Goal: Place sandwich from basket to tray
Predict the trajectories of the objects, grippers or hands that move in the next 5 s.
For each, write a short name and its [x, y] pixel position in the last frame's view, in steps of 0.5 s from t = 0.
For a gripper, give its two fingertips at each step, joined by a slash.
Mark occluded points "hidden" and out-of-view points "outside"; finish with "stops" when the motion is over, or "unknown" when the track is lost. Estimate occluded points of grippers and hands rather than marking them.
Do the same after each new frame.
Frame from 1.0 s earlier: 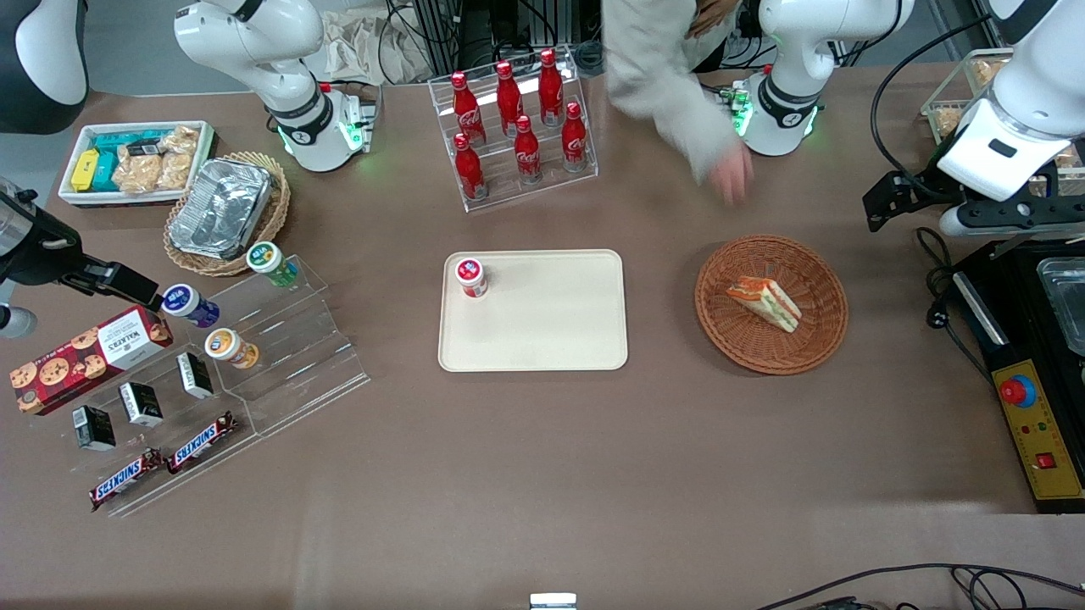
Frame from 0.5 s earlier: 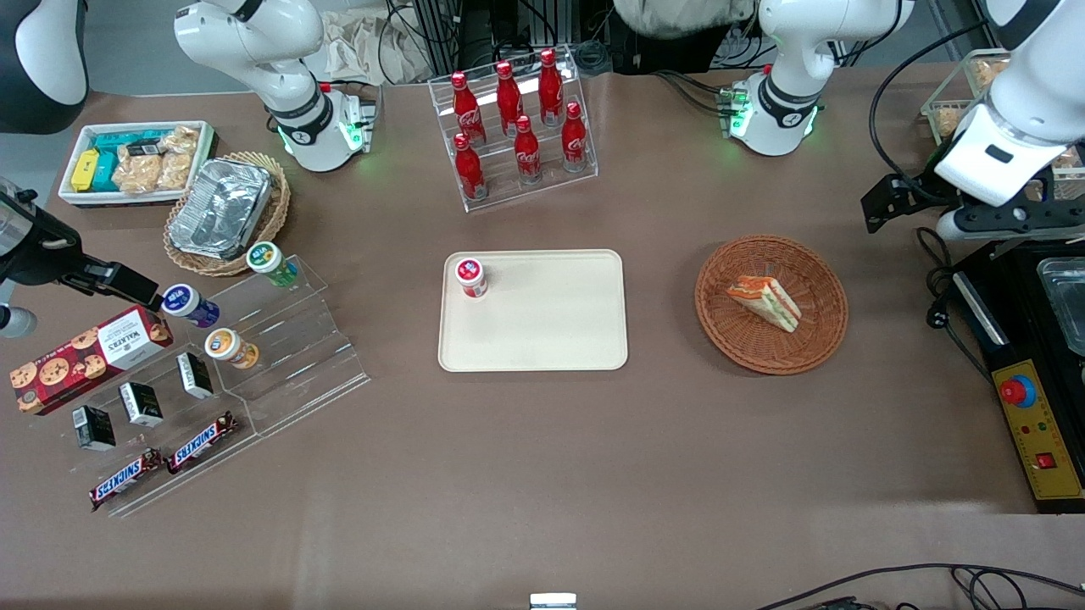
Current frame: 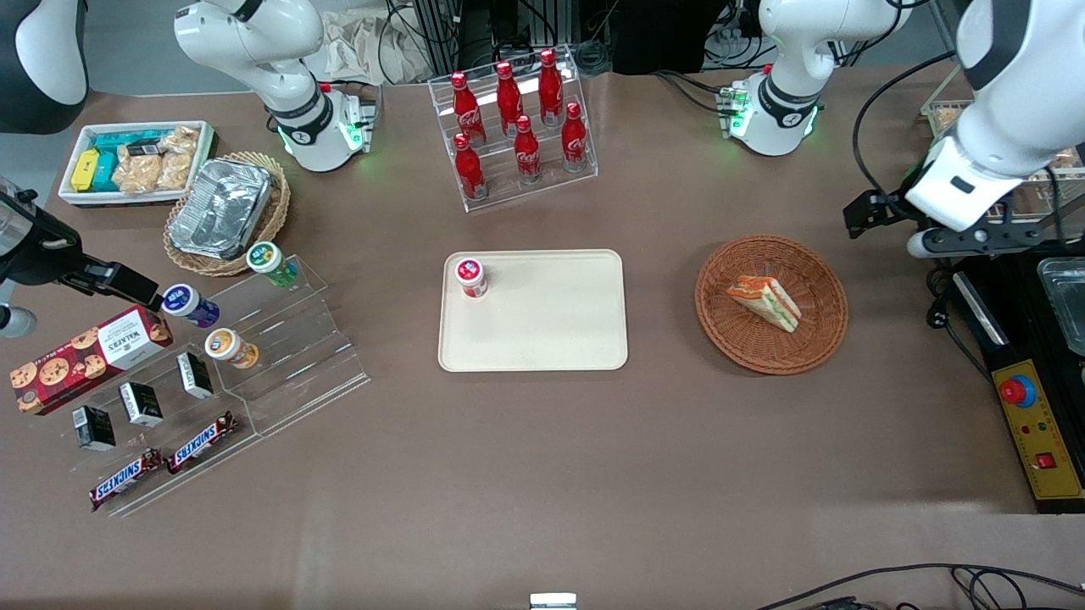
wrapped triangular sandwich: [766, 302] [766, 302] [766, 302] [766, 302] [766, 302] [766, 302] [768, 301] [785, 289] [822, 270] [822, 264] [807, 258]
gripper: [853, 234]/[915, 229] [799, 267]/[851, 256] [774, 288]/[814, 265] [759, 311]/[786, 278] [752, 306]/[777, 274] [753, 313]/[776, 285] [765, 309]/[774, 296] [785, 293]/[790, 286] [823, 268]/[829, 263] [827, 257]/[834, 253] [807, 253]/[814, 249]

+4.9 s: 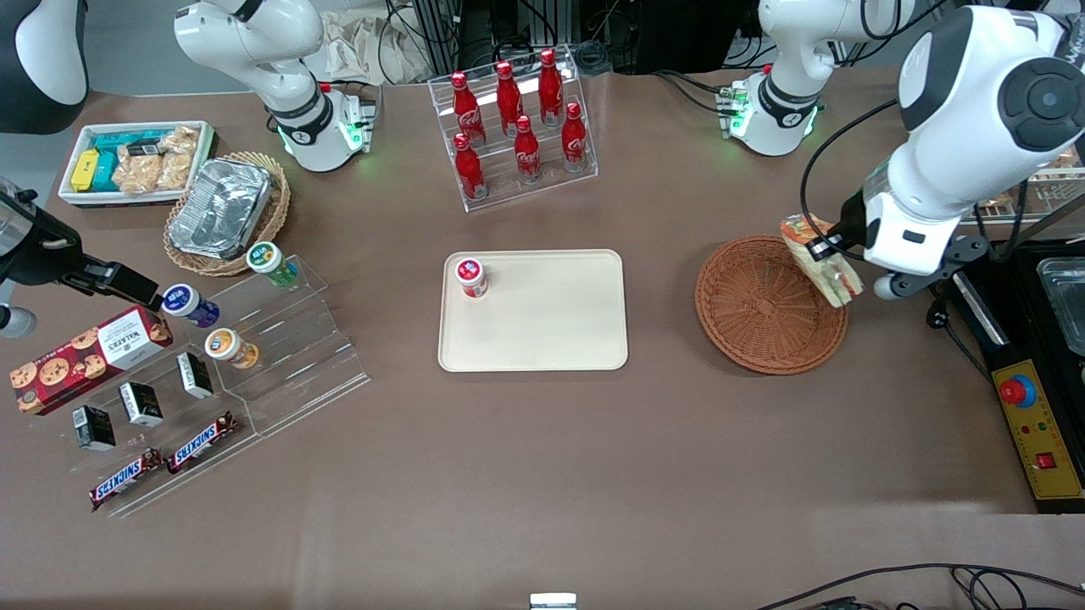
wrapped triangular sandwich: [822, 259] [756, 263] [692, 288] [639, 308] [614, 313] [601, 315] stops
gripper: [817, 255]/[825, 251] [749, 249]/[757, 247] [681, 262]/[689, 260] [626, 291]/[633, 290] [602, 291]/[609, 291] [593, 301]/[600, 300] [589, 302]/[602, 302] [603, 301]/[649, 297] [677, 292]/[730, 282] [778, 293]/[838, 281] [837, 261]/[902, 255]

